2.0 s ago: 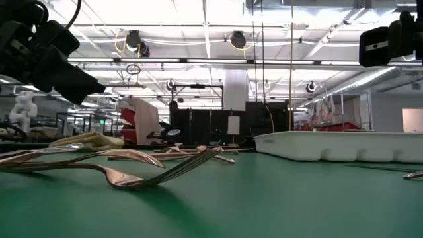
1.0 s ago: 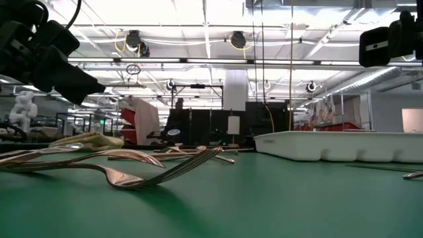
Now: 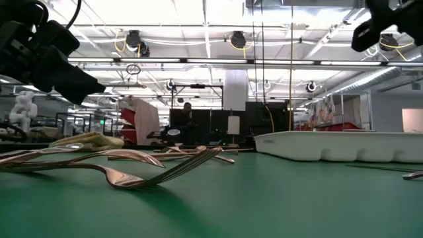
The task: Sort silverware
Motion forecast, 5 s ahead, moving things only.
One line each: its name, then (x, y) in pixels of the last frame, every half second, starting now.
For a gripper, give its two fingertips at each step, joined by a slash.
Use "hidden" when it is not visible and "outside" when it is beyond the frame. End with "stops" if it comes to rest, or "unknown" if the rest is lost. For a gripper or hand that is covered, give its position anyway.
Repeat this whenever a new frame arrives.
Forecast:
copper fork: (418, 175) (418, 175) (418, 175) (418, 175) (418, 175) (418, 175) (418, 175) (418, 175) (418, 177) hidden (362, 93)
robot's left gripper: (103, 91)/(96, 85) (107, 91)/(102, 86) outside outside outside outside outside outside (117, 1)/outside stops
robot's right gripper: outside outside/(337, 12) outside outside outside (334, 6)/(334, 19) outside/(421, 63) outside outside outside (330, 85)/(330, 85)

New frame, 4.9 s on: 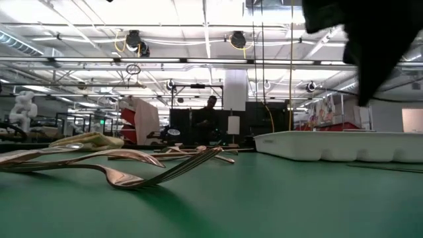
copper fork: (372, 97) (320, 80) hidden hidden hidden hidden hidden hidden hidden hidden hidden
robot's right gripper: (356, 101)/(356, 101) (290, 75)/(290, 75) (278, 116)/(278, 116) (281, 135)/(283, 135) (264, 114)/(275, 119) (357, 89)/(369, 95) outside outside outside outside outside

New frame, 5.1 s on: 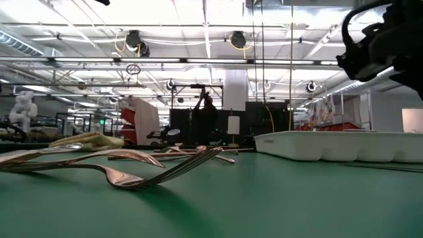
copper table knife: (402, 170) (398, 170) (392, 170) (377, 170) (368, 170) (368, 170) (367, 171) (362, 170) (355, 169) stops
robot's left gripper: (112, 6)/(113, 0) (112, 6)/(113, 0) (112, 6)/(113, 0) (112, 6)/(113, 0) (117, 4)/outside (124, 11)/(124, 5) (120, 15)/(121, 10) (122, 16)/(123, 12) (159, 25)/(159, 17) (205, 72)/(205, 63) (236, 90)/(235, 85)
robot's right gripper: outside outside outside outside outside (373, 175)/(375, 169) (385, 201)/(385, 200) (336, 165)/(337, 165) (325, 148)/(325, 148) (387, 73)/(390, 75) (402, 96)/(414, 97)

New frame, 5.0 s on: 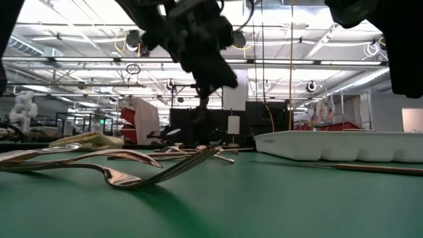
copper table knife: (352, 168) (352, 168) (349, 167) (341, 168) stops
robot's left gripper: (236, 90)/(235, 85) (237, 115)/(237, 114) (238, 108)/(238, 107) (237, 109)/(237, 108) (231, 113)/(231, 112) (226, 117)/(226, 116) (228, 123)/(229, 122) (229, 123)/(230, 122) (229, 124)/(230, 123) (228, 124)/(228, 123) (226, 125)/(226, 124)
robot's right gripper: (402, 96)/(414, 97) outside outside outside (420, 105)/outside (391, 141)/(401, 147) (368, 186)/(370, 184) (354, 191)/(355, 185) (357, 186)/(357, 186) (370, 177)/(370, 177) (345, 131)/(345, 131)

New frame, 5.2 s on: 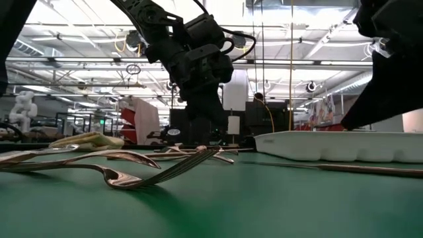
robot's right gripper: (343, 127)/(343, 127) (345, 165)/(353, 168) (355, 130)/(359, 135) (382, 191)/(379, 186) (393, 195)/(393, 194) (395, 184)/(395, 184) (373, 142)/(373, 142) (391, 167)/(391, 167) (422, 201)/(415, 195) (416, 198)/(412, 195) (417, 193)/(417, 193)

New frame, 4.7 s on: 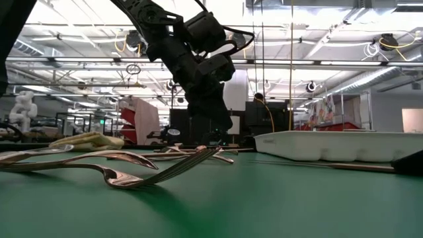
copper table knife: (349, 167) (350, 165) (353, 165) (354, 165) (352, 165) (350, 165) (349, 165) (347, 165) (340, 154) (326, 137) (306, 121)
robot's right gripper: (413, 196)/(413, 195) (417, 186)/(418, 186) (383, 142)/(383, 142) (389, 141)/(389, 141) (385, 194)/(390, 188) (386, 191)/(388, 188) (388, 188)/(389, 188) (383, 177)/(383, 177) (369, 158)/(369, 158) (344, 135)/(344, 135) (322, 117)/(322, 117)

